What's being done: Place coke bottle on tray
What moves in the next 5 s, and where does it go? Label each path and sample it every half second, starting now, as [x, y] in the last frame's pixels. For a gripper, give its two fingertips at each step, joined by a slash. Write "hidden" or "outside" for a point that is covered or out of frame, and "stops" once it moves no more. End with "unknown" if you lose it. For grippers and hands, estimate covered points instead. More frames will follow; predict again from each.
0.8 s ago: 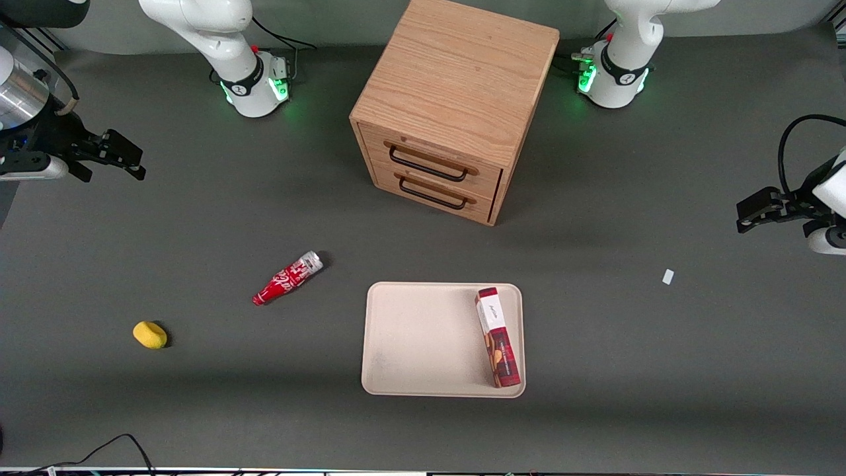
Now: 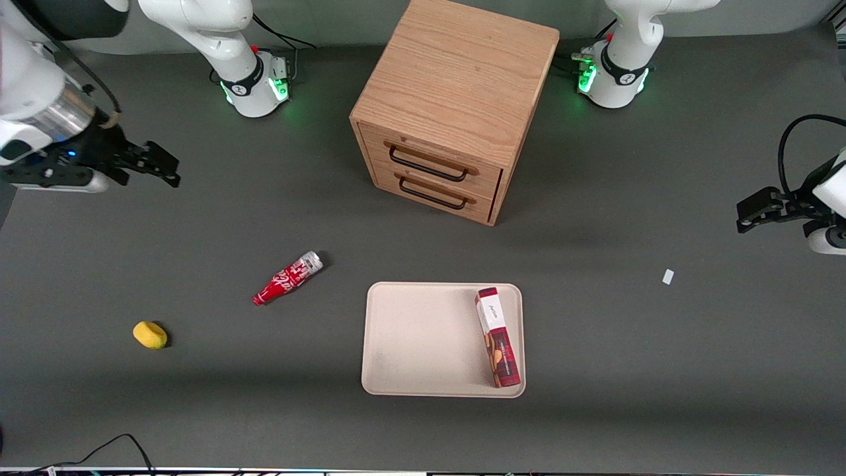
red coke bottle: [290, 278] [290, 278] [290, 278] [290, 278] [290, 278] [290, 278] [289, 279] [288, 280] [280, 287] [264, 300] [300, 314]
gripper: [129, 181]/[175, 183] [203, 207]/[241, 221] [267, 232]/[294, 258] [295, 251]/[315, 278] [298, 257]/[317, 284] [290, 258]/[310, 283] [290, 264]/[305, 283] [292, 267]/[304, 281] [283, 272]/[295, 287] [268, 281]/[286, 294] [287, 296]/[312, 299]

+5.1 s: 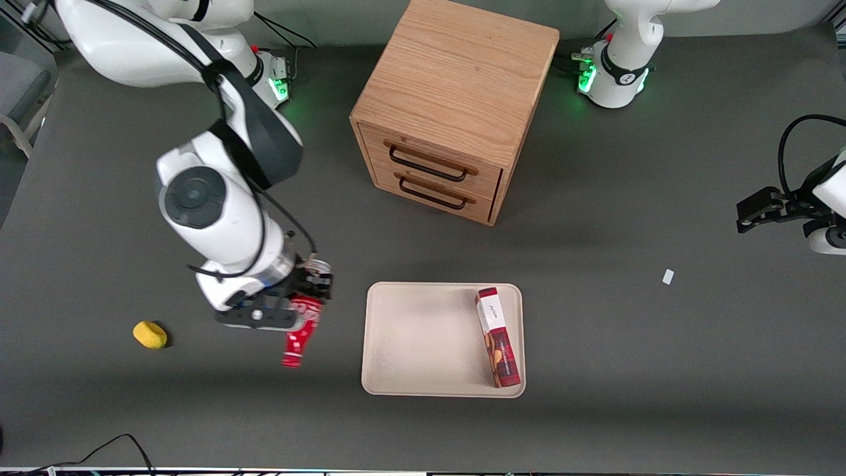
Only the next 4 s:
red coke bottle: [305, 316] [362, 334] [381, 341] stops
gripper: [299, 298]/[324, 300] [361, 324]/[383, 322] [373, 328]/[394, 326] [374, 332]/[395, 330] [367, 339]/[401, 336] [363, 344]/[399, 341] [290, 328]/[332, 329] [180, 267]/[224, 269] [101, 203]/[149, 204]

